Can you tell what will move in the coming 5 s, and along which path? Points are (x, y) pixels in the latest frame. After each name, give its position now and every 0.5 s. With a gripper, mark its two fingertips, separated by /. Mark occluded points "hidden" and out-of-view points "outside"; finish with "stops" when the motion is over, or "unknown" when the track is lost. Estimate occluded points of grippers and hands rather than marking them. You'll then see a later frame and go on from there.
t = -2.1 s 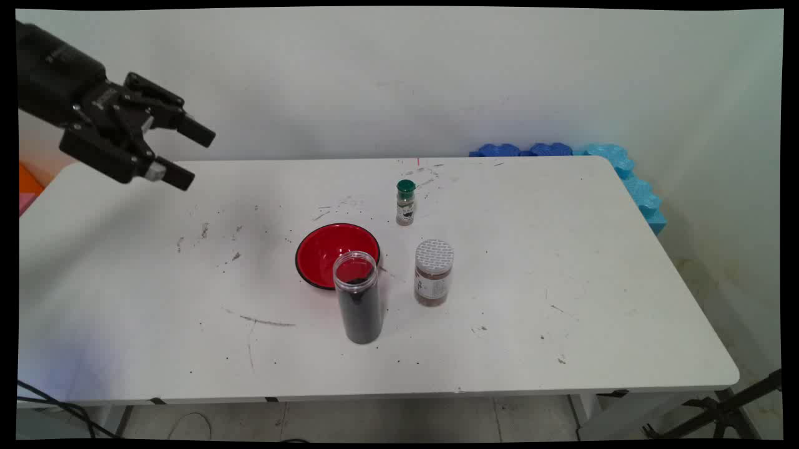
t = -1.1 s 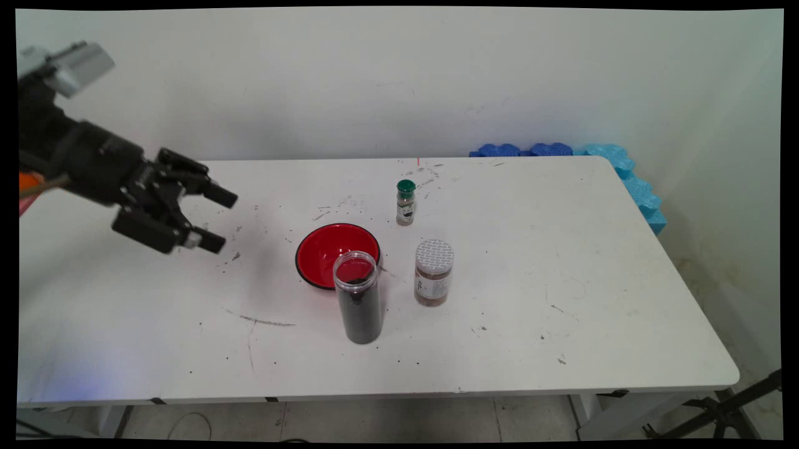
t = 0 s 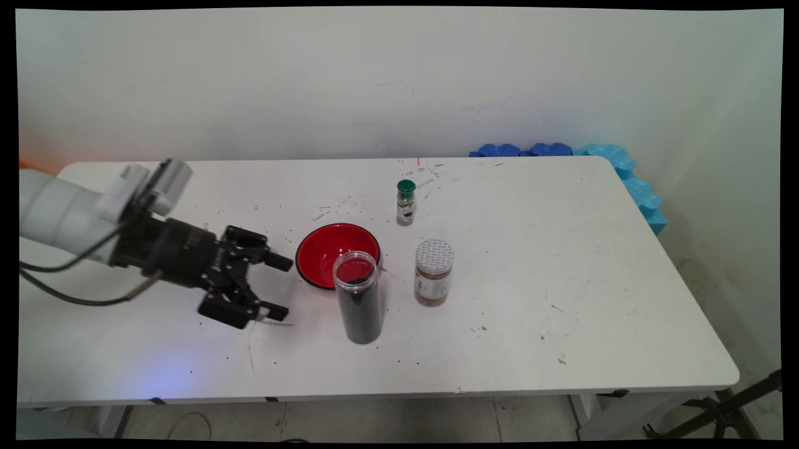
tall clear jar of black granules: (358, 297) (358, 297) (358, 297) (359, 297) (360, 297) (354, 295) (338, 273) (319, 244) (305, 215) (292, 197) (281, 204)
black two-finger gripper: (286, 314)/(291, 266) (323, 320)/(323, 273) (347, 322)/(347, 276) (359, 321)/(359, 278) (366, 318)/(366, 280) (362, 315)/(362, 279) (343, 292)/(345, 256) (322, 263)/(328, 228) (308, 233)/(315, 200) (296, 213)/(303, 183) (285, 219)/(292, 192)

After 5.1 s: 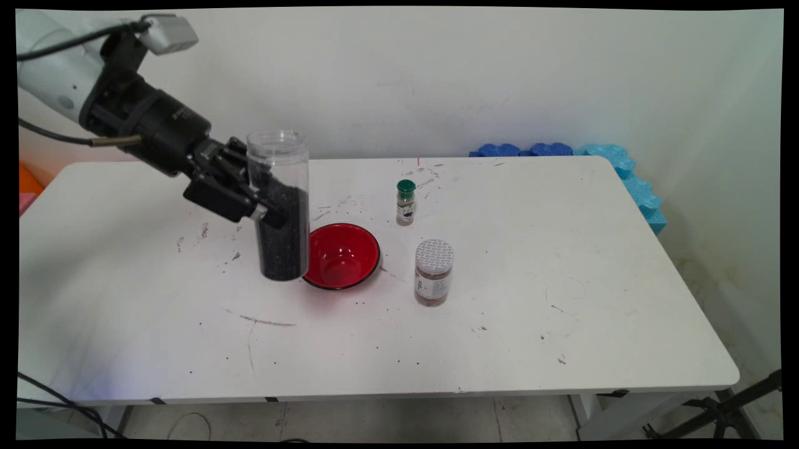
tall clear jar of black granules: (280, 206) (271, 235) (276, 258) (283, 272) (296, 274) (306, 269) (316, 266) (326, 264) (336, 260) (344, 254) (351, 247)
black two-finger gripper: (283, 221)/(291, 195) (273, 250)/(284, 226) (280, 269)/(288, 251) (291, 281)/(295, 266) (307, 277)/(305, 272) (320, 268)/(313, 274) (331, 260)/(320, 274) (341, 251)/(326, 273) (349, 240)/(331, 267) (355, 231)/(334, 261) (359, 223)/(337, 257)

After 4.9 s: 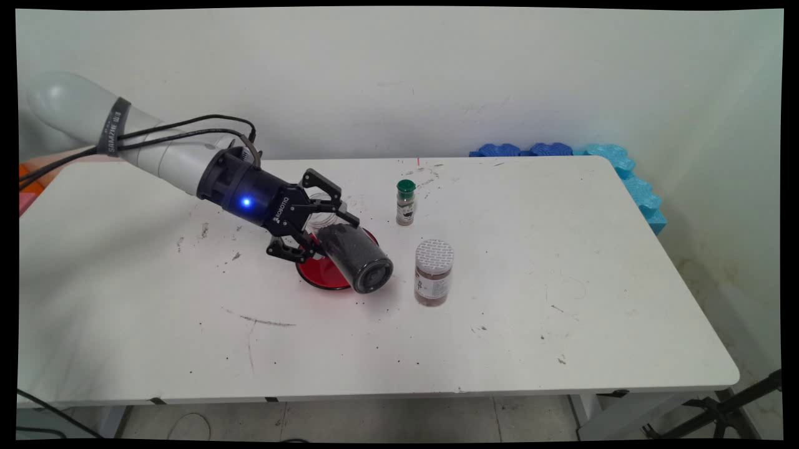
tall clear jar of black granules: (350, 248) (353, 243) (356, 238) (359, 233) (363, 227) (365, 222) (367, 217) (367, 220) (367, 223) (365, 227) (362, 229)
black two-finger gripper: (358, 224)/(336, 258) (361, 219)/(338, 254) (363, 216)/(341, 251) (366, 210)/(342, 247) (369, 205)/(345, 243) (371, 200)/(350, 239) (373, 195)/(355, 236) (373, 196)/(353, 237) (373, 198)/(352, 238) (371, 203)/(351, 238) (370, 209)/(352, 235)

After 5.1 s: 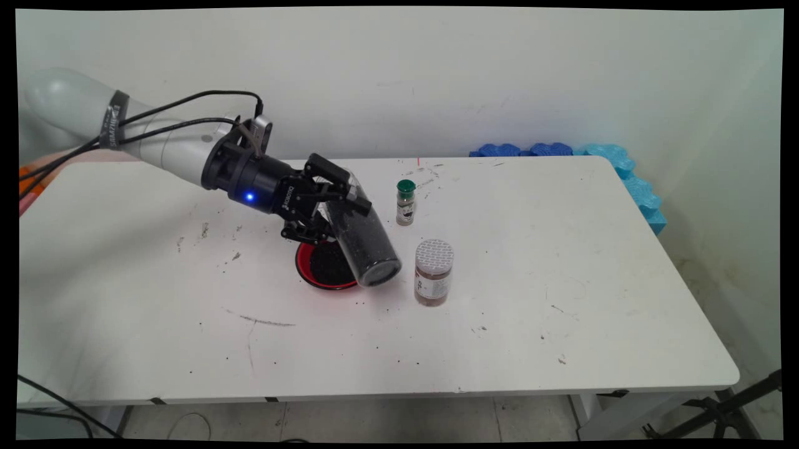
tall clear jar of black granules: (361, 229) (357, 221) (350, 213) (345, 207) (340, 201) (335, 195) (332, 190) (328, 186) (327, 184) (328, 201) (335, 234)
black two-finger gripper: (370, 211)/(352, 234) (367, 209)/(352, 225) (361, 208)/(351, 216) (355, 208)/(352, 206) (348, 210)/(349, 196) (341, 212)/(346, 186) (337, 213)/(345, 181) (332, 210)/(343, 175) (331, 210)/(342, 173) (332, 226)/(342, 190) (340, 259)/(346, 223)

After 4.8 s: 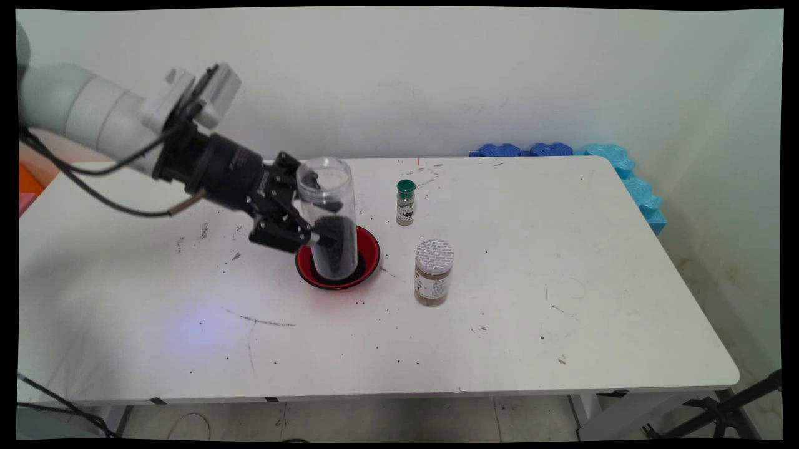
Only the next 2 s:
tall clear jar of black granules: (330, 218) (341, 254) (351, 279) (357, 291) (359, 294)
black two-finger gripper: (333, 243)/(342, 207) (348, 279)/(351, 243) (359, 302)/(360, 265) (365, 314)/(365, 277) (368, 316)/(367, 279)

